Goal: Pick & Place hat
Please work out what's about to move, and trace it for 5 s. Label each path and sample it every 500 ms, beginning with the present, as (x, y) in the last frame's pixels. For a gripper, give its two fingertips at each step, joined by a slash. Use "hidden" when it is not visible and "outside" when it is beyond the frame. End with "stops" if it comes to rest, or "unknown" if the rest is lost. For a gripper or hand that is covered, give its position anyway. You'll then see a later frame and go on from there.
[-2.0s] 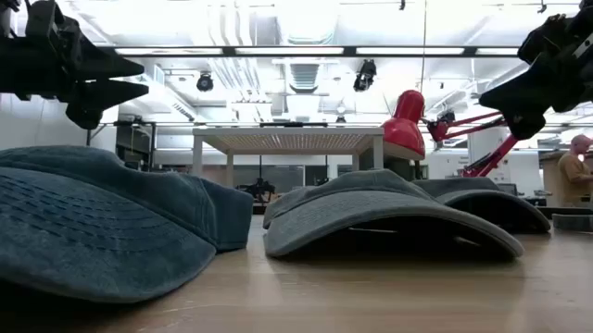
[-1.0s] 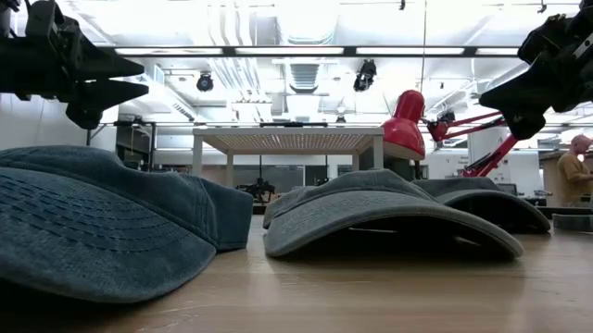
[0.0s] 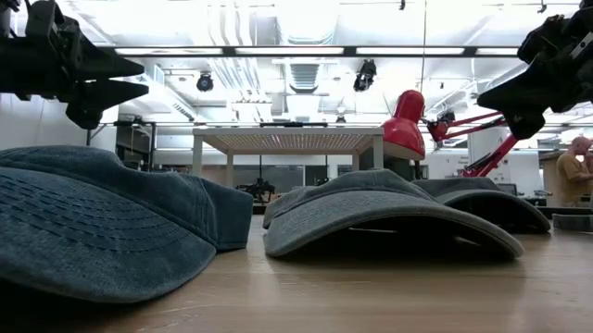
dark gray visor hat: (477, 204) (477, 204) (477, 204) (477, 204) (477, 204) (477, 204) (477, 204) (478, 206) (488, 210) (492, 210) (492, 183)
robot's right gripper: (480, 100)/(479, 101) (475, 49)/(474, 51) outside (457, 63)/(457, 65) (462, 96)/(464, 98) (452, 129)/(475, 138) (448, 154)/(485, 162) (451, 196)/(487, 195) (469, 232)/(500, 225) (469, 229)/(498, 224) (477, 222)/(479, 221)

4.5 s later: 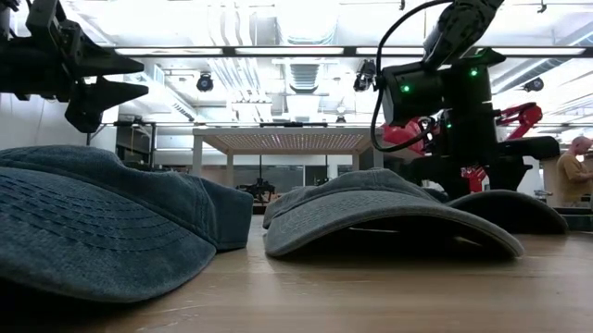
dark gray visor hat: (492, 210) (492, 183) (491, 156) (435, 66) (362, 22) (339, 46) (332, 82) (331, 110) (334, 112) (336, 112) (339, 115)
robot's right gripper: (469, 229)/(498, 224) (477, 222)/(479, 221) (481, 162)/(483, 162) (426, 64)/(427, 66) (353, 16)/(354, 19) (347, 45)/(350, 46) (339, 81)/(341, 81) (336, 109)/(338, 109) (339, 109)/(341, 110) (341, 110)/(344, 110) (337, 109)/(349, 110)

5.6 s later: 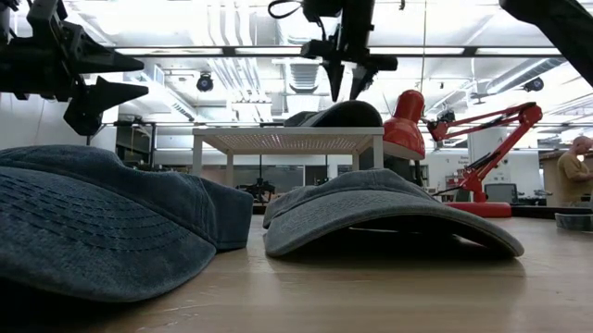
dark gray visor hat: (580, 222) (580, 222) (580, 222) (580, 222) (580, 222) (580, 222) (580, 222) (580, 222) (579, 221) (581, 217) (581, 199)
robot's right gripper: (334, 102)/(348, 104) (340, 71)/(351, 77) (401, 20)/(415, 29) outside outside outside outside outside outside outside outside

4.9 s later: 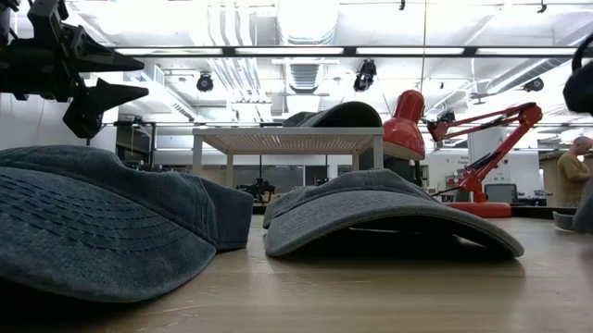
dark gray visor hat: (584, 213) (568, 145) (553, 77) (504, 36) (420, 29) (372, 39) (347, 60) (334, 81) (333, 91) (336, 102) (337, 108)
robot's right gripper: outside outside outside (533, 20)/(533, 20) (410, 25)/(410, 25) (363, 17)/(363, 17) (343, 51)/(343, 51) (333, 78)/(333, 78) (330, 85)/(330, 85) (334, 98)/(334, 98) (329, 105)/(331, 106)

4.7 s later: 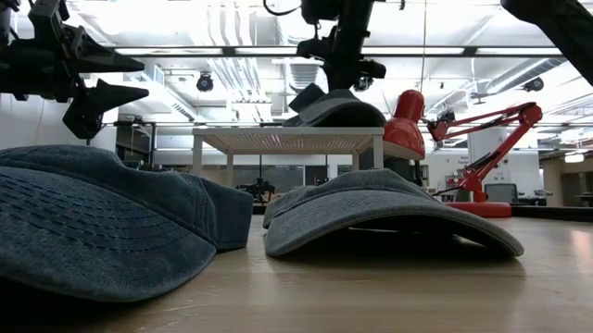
robot's left gripper: (145, 95)/(143, 72) (145, 95)/(143, 72) (145, 95)/(143, 72) (145, 95)/(143, 72) (145, 94)/(142, 73) (145, 93)/(142, 75) (144, 88)/(136, 68) (142, 85)/(131, 64) (142, 85)/(131, 64) (142, 87)/(131, 67) (142, 89)/(131, 70)
robot's right gripper: (331, 105)/(331, 105) (327, 105)/(332, 106) (324, 97)/(335, 101) (334, 62)/(345, 68) (346, 32)/(356, 40) (359, 16)/(375, 30) (370, 59)/(398, 72) (364, 103)/(407, 115) (330, 119)/(382, 138) (330, 198)/(387, 206) (339, 242)/(387, 244)

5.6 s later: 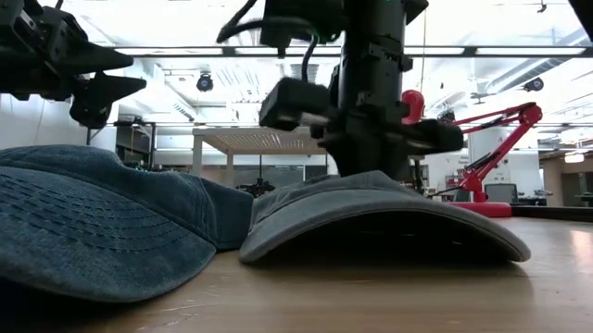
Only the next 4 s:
gray denim visor hat: (377, 216) (387, 115) (379, 37) (361, 16) (346, 27) (337, 53) (334, 72) (333, 79) (331, 86)
robot's right gripper: (359, 222)/(359, 222) (361, 110)/(361, 110) (364, 8)/(364, 8) outside (356, 4)/(357, 4) (349, 37)/(349, 37) (342, 67)/(342, 67) (341, 78)/(341, 78) (342, 79)/(346, 82)

